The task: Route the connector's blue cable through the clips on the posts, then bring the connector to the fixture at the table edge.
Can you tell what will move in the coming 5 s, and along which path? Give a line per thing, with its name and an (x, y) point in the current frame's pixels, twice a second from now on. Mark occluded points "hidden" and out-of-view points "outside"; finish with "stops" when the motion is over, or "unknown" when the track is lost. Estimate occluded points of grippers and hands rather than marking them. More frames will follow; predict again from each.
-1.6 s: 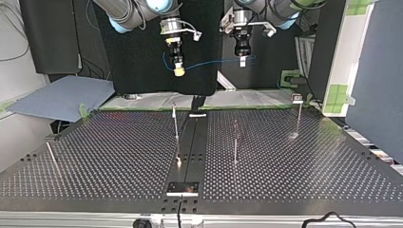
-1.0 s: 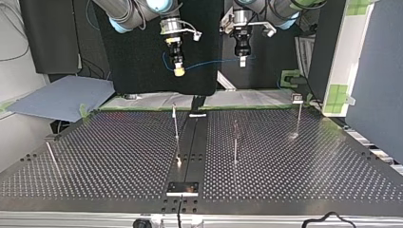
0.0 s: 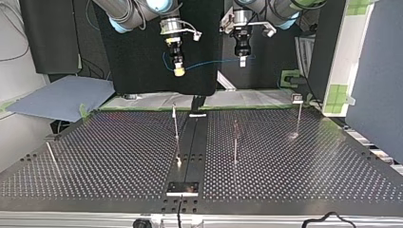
blue cable with connector: (205, 63) (205, 63) (205, 63) (205, 63) (205, 63) (205, 63) (205, 62) (204, 62) (205, 64) (204, 68) (203, 73)
robot's left gripper: (243, 66) (243, 66) (243, 66) (243, 66) (243, 66) (243, 66) (241, 65) (240, 65) (240, 65) (240, 65) (236, 76)
robot's right gripper: (180, 72) (180, 72) (180, 72) (180, 72) (180, 72) (180, 72) (180, 72) (180, 72) (182, 74) (182, 72) (185, 82)

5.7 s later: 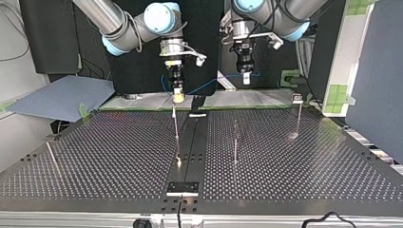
blue cable with connector: (205, 85) (205, 94) (205, 104) (205, 111) (206, 117) (206, 120) (206, 121) (205, 123) (205, 124) (205, 131) (205, 132)
robot's left gripper: (247, 83) (250, 88) (251, 102) (255, 113) (256, 119) (258, 129) (259, 129) (256, 131) (259, 141) (264, 143) (266, 142)
robot's right gripper: (179, 98) (177, 107) (172, 114) (170, 120) (172, 124) (173, 127) (170, 129) (168, 130) (164, 134) (159, 138) (158, 138)

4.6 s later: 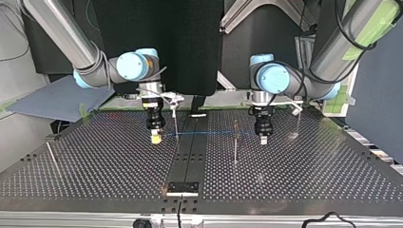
robot's left gripper: (264, 143) (267, 142) (266, 141) (265, 140) (251, 133) (251, 130) (249, 119) (252, 121) (250, 121) (247, 119) (246, 119)

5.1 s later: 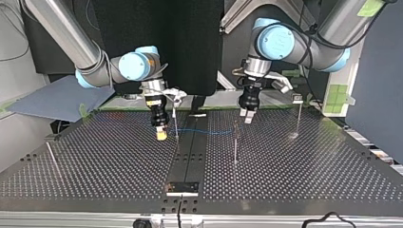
robot's left gripper: (246, 119) (246, 119) (244, 115) (232, 117) (215, 113) (211, 113) (213, 121) (215, 126) (215, 134) (220, 136) (221, 141)

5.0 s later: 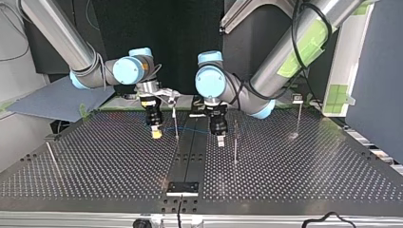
blue cable with connector: (199, 131) (199, 132) (199, 132) (199, 132) (198, 127) (196, 120) (195, 114) (195, 107) (194, 102) (193, 99) (192, 96)
robot's left gripper: (221, 141) (222, 143) (221, 142) (221, 142) (218, 137) (213, 130) (211, 122) (207, 115) (207, 109) (206, 106) (204, 102)
robot's right gripper: (158, 132) (159, 132) (159, 132) (159, 132) (159, 131) (157, 127) (157, 124) (157, 118) (157, 111) (157, 106) (153, 106)

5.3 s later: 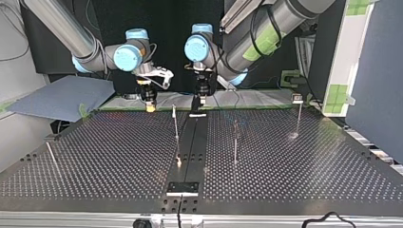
blue cable with connector: (191, 94) (189, 95) (188, 97) (186, 98) (186, 98) (186, 100) (185, 100) (185, 101) (185, 102) stops
robot's left gripper: (203, 103) (201, 102) (200, 106) (197, 105) (199, 107) (199, 109) (198, 109) (199, 111) (199, 112) (198, 113) (197, 115)
robot's right gripper: (152, 106) (149, 107) (147, 108) (145, 107) (147, 106) (146, 108) (144, 108) (144, 109) (144, 109) stops

